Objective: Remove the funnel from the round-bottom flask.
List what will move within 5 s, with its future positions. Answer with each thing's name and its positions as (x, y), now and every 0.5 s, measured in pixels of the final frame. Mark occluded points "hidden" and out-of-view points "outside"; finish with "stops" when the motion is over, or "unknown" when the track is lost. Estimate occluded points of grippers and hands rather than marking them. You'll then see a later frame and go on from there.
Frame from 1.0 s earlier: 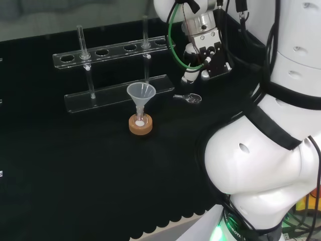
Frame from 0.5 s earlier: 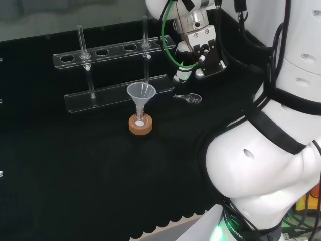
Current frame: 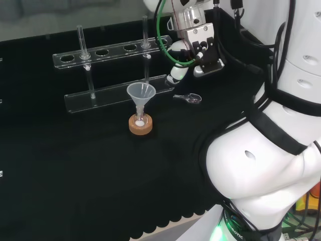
robot's hand: (169, 71) (155, 72) (144, 77) (146, 79) (139, 84) (132, 89) (129, 94) (130, 96) (129, 90) (131, 92) (132, 96)

